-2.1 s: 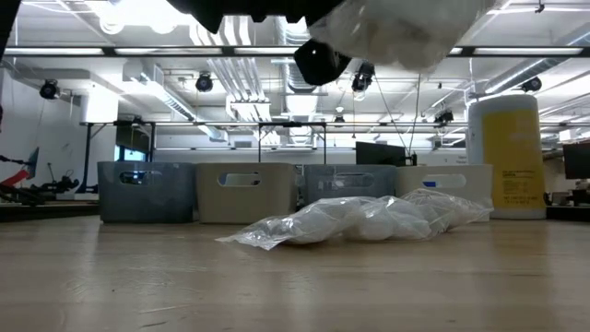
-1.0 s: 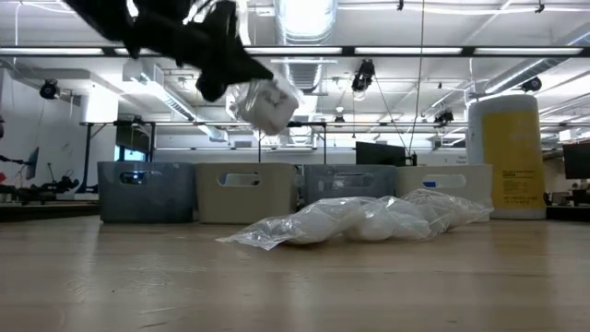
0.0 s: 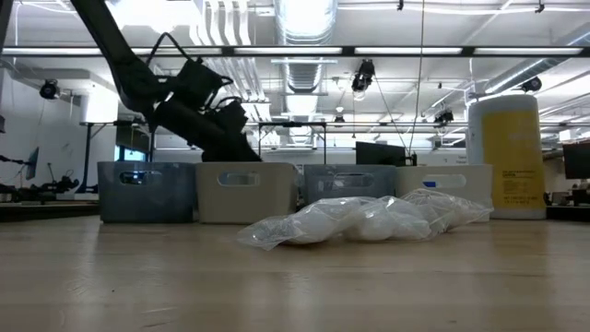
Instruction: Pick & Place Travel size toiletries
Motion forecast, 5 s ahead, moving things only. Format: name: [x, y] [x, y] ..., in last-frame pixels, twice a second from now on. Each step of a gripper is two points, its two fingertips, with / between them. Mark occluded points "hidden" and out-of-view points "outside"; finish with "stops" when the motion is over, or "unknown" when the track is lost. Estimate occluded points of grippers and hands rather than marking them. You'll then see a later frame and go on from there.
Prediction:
clear bag of white toiletries: [437, 211] [437, 211] [437, 211] [437, 211] [437, 211] [429, 212] [417, 213] [395, 182] [374, 151] [332, 134] [257, 140]
labelled clear bag of white toiletries: [300, 222] [300, 222] [300, 222] [300, 222] [300, 222] [300, 222] [300, 222] [294, 223] [289, 223] stops
robot's left gripper: [262, 165]/[264, 164] [239, 141]/[245, 140] [244, 66]/[239, 49] [262, 140]/[255, 129] [276, 134]/[270, 122] [278, 130]/[272, 117] [280, 126]/[275, 112] [279, 126]/[274, 111] [286, 81]/[281, 60] outside outside
robot's right gripper: outside outside outside/[489, 30] [445, 91]/[478, 126] [454, 187]/[501, 212] [430, 200]/[475, 227] [422, 200]/[447, 219] [415, 199]/[438, 215] [424, 203]/[424, 204] [335, 71]/[335, 71] [265, 113]/[265, 113]

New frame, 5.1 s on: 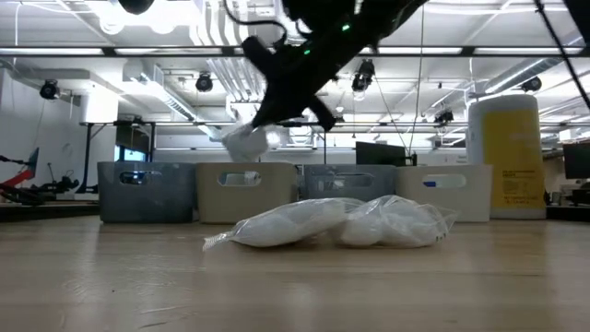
clear bag of white toiletries: [247, 141] [252, 93] [249, 61] [248, 41] [252, 41] [249, 57] [244, 100] [245, 168] [245, 188] stops
robot's left gripper: outside [182, 19]/[184, 2] [202, 52]/[208, 23] [227, 46]/[230, 14] [231, 34]/[230, 5] [233, 36]/[233, 36] [229, 75]/[229, 75] [252, 146]/[252, 146] [252, 152]/[254, 154] [234, 90]/[234, 82] [194, 52]/[170, 15]
robot's right gripper: [257, 121]/[257, 121] [260, 76]/[260, 76] [258, 36]/[258, 36] [251, 14]/[251, 14] [257, 24]/[257, 24] [255, 25]/[260, 30] [289, 9]/[311, 28] [306, 7]/[332, 29] [305, 7]/[336, 33] [318, 5]/[350, 39] [373, 60]/[405, 100]

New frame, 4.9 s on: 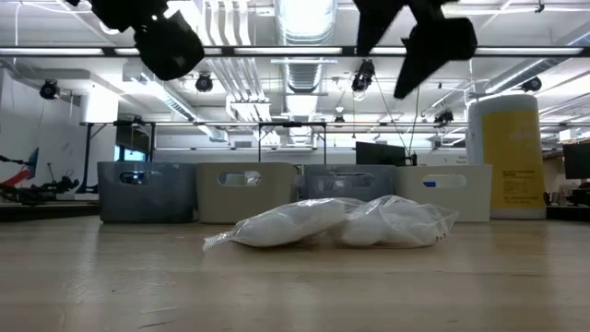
labelled clear bag of white toiletries: [286, 223] [286, 223] [286, 223] [283, 223] [274, 220] [264, 150] [280, 26] hidden hidden hidden [313, 0]
robot's left gripper: [193, 50]/[170, 15] [236, 114]/[227, 94] [302, 131]/[311, 126] [303, 195]/[321, 227] [284, 200]/[296, 234] [274, 157]/[274, 158] outside outside outside outside outside
robot's right gripper: [365, 49]/[399, 92] [470, 92]/[469, 119] [535, 76]/[534, 106] [557, 63]/[573, 96] [544, 63]/[565, 95] [523, 69]/[550, 94] outside/[485, 26] outside outside outside outside

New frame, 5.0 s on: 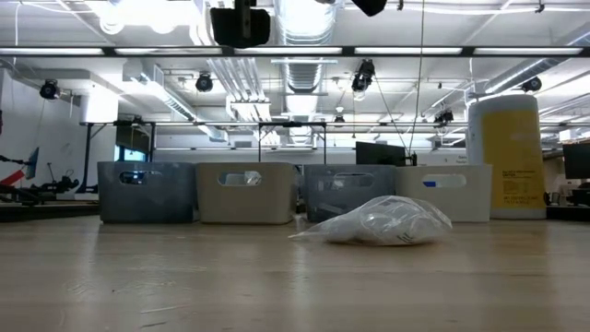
labelled clear bag of white toiletries: [313, 0] [292, 1] [278, 3] [297, 11] hidden hidden hidden hidden hidden [274, 2] [247, 73]
robot's left gripper: outside outside outside outside outside outside outside outside outside outside [230, 54]/[230, 54]
robot's right gripper: outside outside outside outside outside outside outside outside outside outside outside/[358, 24]

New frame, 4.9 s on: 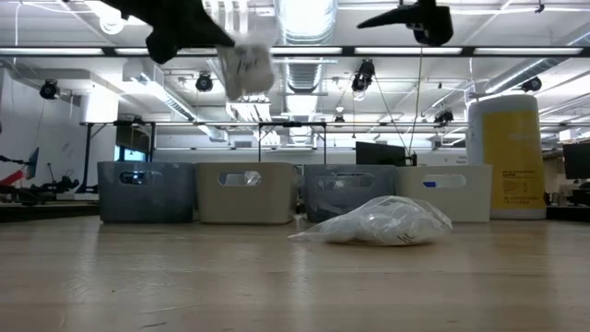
labelled clear bag of white toiletries: [246, 63] [250, 142] [249, 180] [249, 186] stops
labelled clear bag of white toiletries: [382, 222] [382, 222] [382, 222] [382, 222] [382, 222] [381, 222] [379, 223] [376, 221] [371, 217] [347, 101] hidden
robot's left gripper: [232, 40]/[232, 39] [239, 116]/[239, 115] [250, 163]/[251, 163] [234, 154]/[240, 150] [247, 104]/[244, 84] [221, 93]/[211, 54] [200, 88]/[194, 44] [184, 117]/[179, 78] [185, 89]/[178, 47] [232, 14]/outside outside
robot's right gripper: outside/[356, 25] outside/[360, 27] outside/[373, 47] [363, 26]/[397, 75] [384, 54]/[423, 106] [378, 155]/[413, 190] [364, 194]/[396, 222] [367, 199]/[391, 222] [383, 214]/[389, 221] [353, 121]/[353, 122] outside

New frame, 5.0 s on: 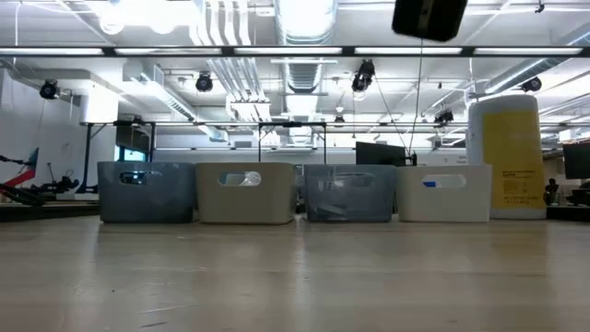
labelled clear bag of white toiletries: hidden hidden hidden hidden [285, 43] [245, 113] [241, 159] [245, 166] [249, 173] stops
robot's left gripper: outside outside outside outside [269, 7]/[269, 7] [235, 100]/[235, 100] [244, 153]/[244, 152] [262, 157]/[257, 158] [259, 111]/[254, 110] [245, 26]/[246, 5] outside
robot's right gripper: outside outside outside outside outside outside/[403, 14] outside/[412, 16] outside/[414, 19] outside/[409, 4] outside outside

